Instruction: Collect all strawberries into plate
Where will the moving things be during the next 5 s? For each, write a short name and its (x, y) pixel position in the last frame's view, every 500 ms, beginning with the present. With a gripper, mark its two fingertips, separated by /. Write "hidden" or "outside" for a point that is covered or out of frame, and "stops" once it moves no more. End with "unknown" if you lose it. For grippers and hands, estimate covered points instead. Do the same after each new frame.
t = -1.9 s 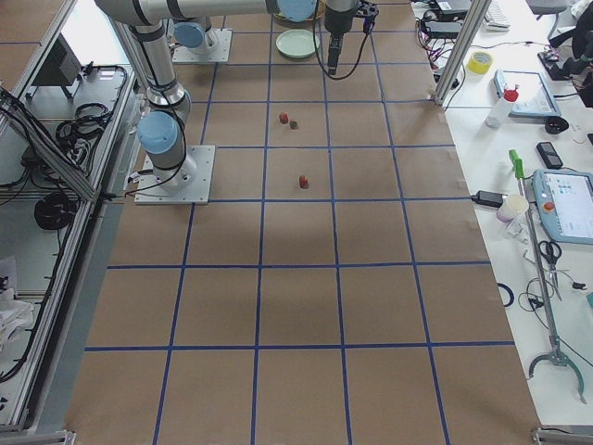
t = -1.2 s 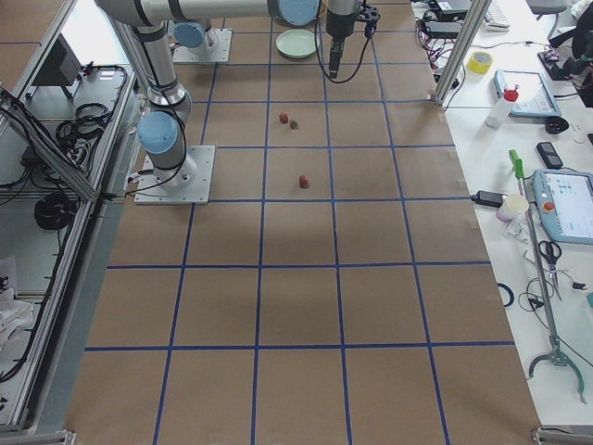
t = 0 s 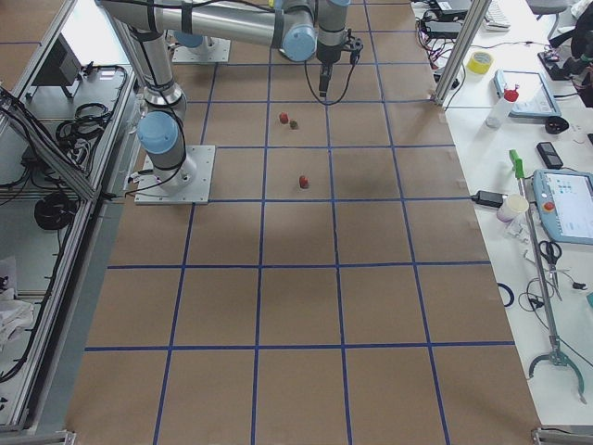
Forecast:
dark greenish strawberry: (294, 124) (294, 124) hidden hidden hidden hidden (298, 121) (300, 111) (303, 96) (306, 81) (306, 77)
robot's right gripper: (326, 77)/(323, 95) (309, 101)/(306, 117) (304, 111)/(301, 126) (301, 115)/(298, 131) (293, 119)/(289, 133) (293, 120)/(291, 131) (295, 121)/(294, 128) (310, 101)/(309, 108) (313, 79)/(311, 85) (312, 74)/(310, 80) (307, 76)/(305, 81)

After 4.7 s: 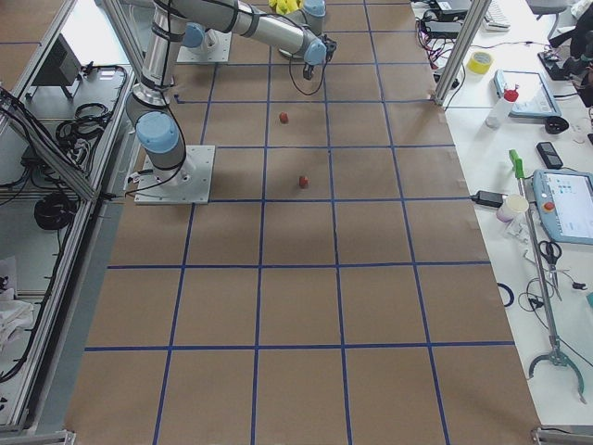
red strawberry: (284, 118) (284, 118) (284, 118) (284, 118) (284, 118) (284, 118) (284, 118) (284, 117) (284, 116) (285, 113) (290, 99)
robot's right gripper: (310, 75)/(308, 80) (306, 77)/(304, 82) (305, 77)/(303, 83) (305, 72)/(302, 82) (308, 67)/(303, 82) (300, 103)/(295, 117) (294, 110)/(288, 126) (288, 107)/(282, 123) (286, 111)/(283, 121) (289, 110)/(287, 115) (300, 79)/(299, 85)

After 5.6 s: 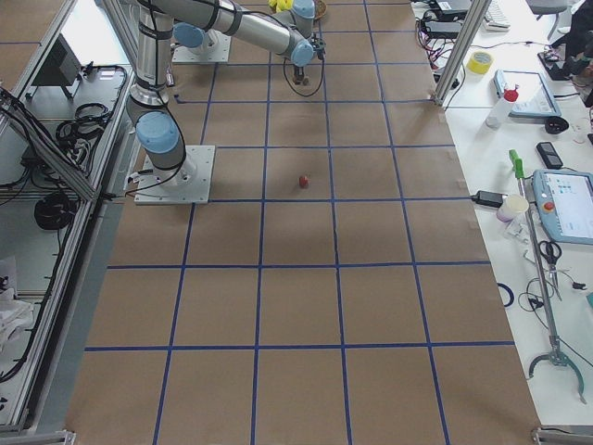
red strawberry: (303, 182) (303, 182) (303, 182) (303, 182) (303, 182) (303, 182) (304, 180) (309, 175) (313, 169) (315, 149) (314, 113)
robot's right gripper: (296, 78)/(297, 84) (296, 81)/(297, 89) (307, 75)/(309, 91) (329, 100)/(329, 119) (333, 139)/(333, 159) (310, 165)/(307, 185) (300, 170)/(297, 189) (302, 173)/(300, 189) (305, 177)/(305, 185) (324, 136)/(324, 144) (322, 91)/(323, 98)

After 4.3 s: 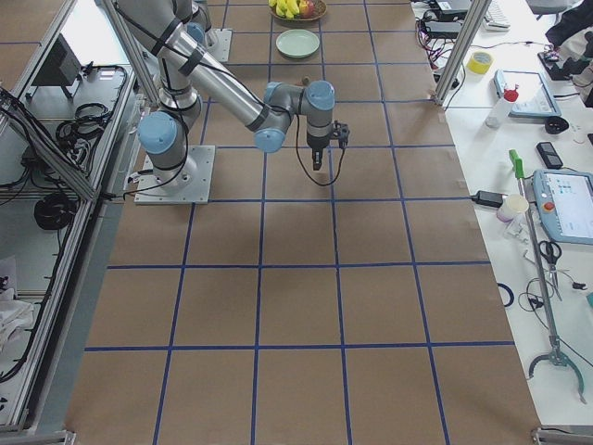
red strawberry: (316, 166) (314, 130) (313, 94) (308, 76) (299, 75) (293, 76) stops
robot's left gripper: outside/(303, 1) outside/(303, 0) outside outside outside outside outside outside/(308, 1) (305, 5)/(308, 15) (300, 29)/(302, 40) (294, 49)/(294, 60)
robot's right gripper: (316, 162)/(316, 170) (325, 109)/(324, 116) (318, 80)/(318, 86) (308, 69)/(307, 75) (300, 71)/(298, 77) (298, 68)/(295, 79) (306, 61)/(304, 75) (326, 71)/(328, 89) (318, 58)/(322, 77) (326, 66)/(329, 87) (326, 65)/(329, 85)

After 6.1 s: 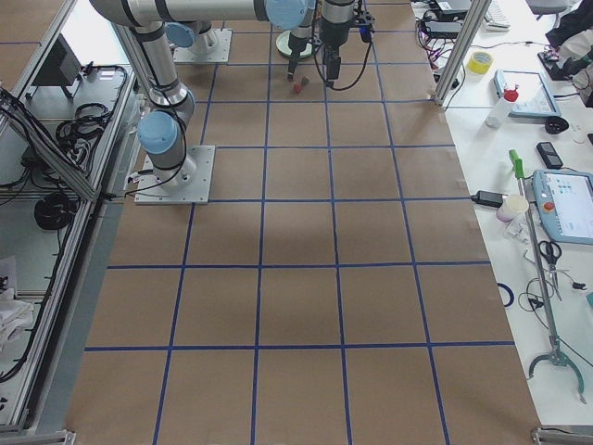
red strawberry: (290, 77) (293, 69) (297, 60) (300, 52) hidden hidden hidden hidden hidden (300, 52) (300, 52)
robot's left gripper: (293, 68)/(290, 79) (292, 73)/(289, 80) (293, 73)/(291, 77) (302, 51)/(300, 55) (305, 27)/(305, 31) (300, 26)/(301, 30) (296, 30)/(297, 34) (303, 23)/(306, 33) (316, 17)/(318, 29) (316, 28)/(320, 41) (309, 51)/(317, 63)

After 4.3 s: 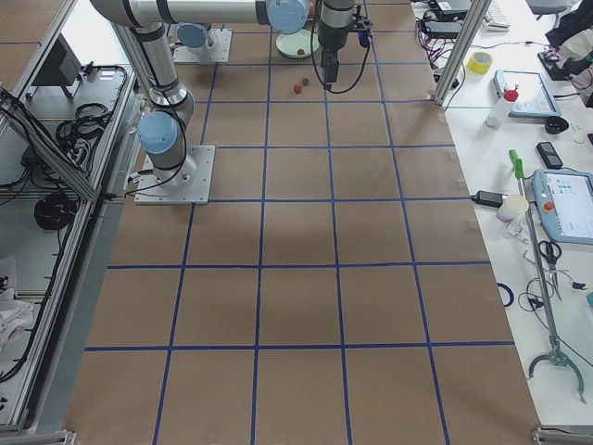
dark greenish strawberry: (305, 81) (305, 81) (305, 81) (305, 81) (305, 81) hidden hidden hidden (302, 38) stops
robot's left gripper: (317, 20)/(320, 33) (312, 39)/(318, 52) (307, 64)/(314, 74) (304, 74)/(311, 83) (305, 79)/(308, 83) (313, 66)/(316, 70) (317, 34)/(319, 39) (305, 31)/(306, 36) (304, 28)/(306, 39) (312, 30)/(315, 42) (308, 49)/(311, 62)

